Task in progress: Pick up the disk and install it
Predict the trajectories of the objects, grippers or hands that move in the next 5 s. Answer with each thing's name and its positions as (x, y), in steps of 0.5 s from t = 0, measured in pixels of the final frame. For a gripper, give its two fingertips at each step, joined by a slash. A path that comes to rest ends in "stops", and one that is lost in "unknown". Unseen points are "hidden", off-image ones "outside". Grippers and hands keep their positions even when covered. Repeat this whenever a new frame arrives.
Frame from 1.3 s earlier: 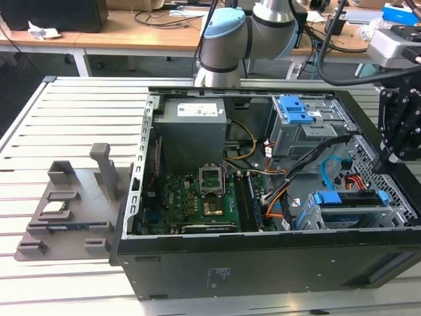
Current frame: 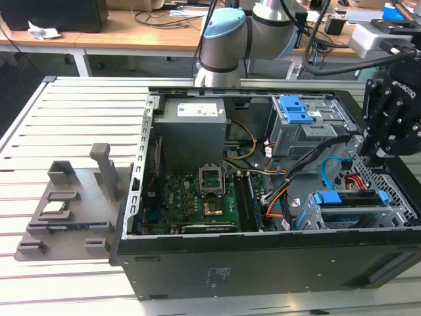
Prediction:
blue SATA cable: (332, 170) (332, 170) (332, 170) (332, 170) (333, 169) (335, 173) (336, 176) (337, 177) stops
black robot gripper: (365, 163)/(372, 168) (355, 163)/(361, 169) (344, 163)/(351, 169) (338, 163)/(344, 170) (339, 165)/(343, 171) (338, 176)/(344, 181) (339, 183)/(345, 189) (341, 186)/(347, 191) (344, 188)/(349, 194) (346, 190)/(351, 196) (347, 192)/(352, 198)

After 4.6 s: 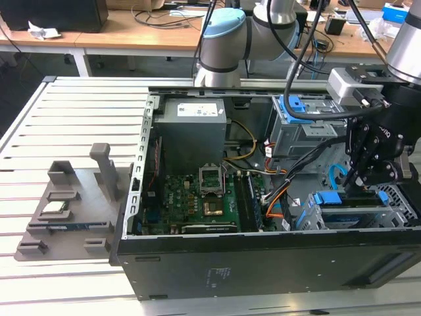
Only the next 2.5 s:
black robot gripper: (346, 190)/(351, 196) (347, 193)/(352, 198) (347, 194)/(352, 199) (347, 188)/(355, 199) (351, 178)/(359, 187) (358, 165)/(365, 171)

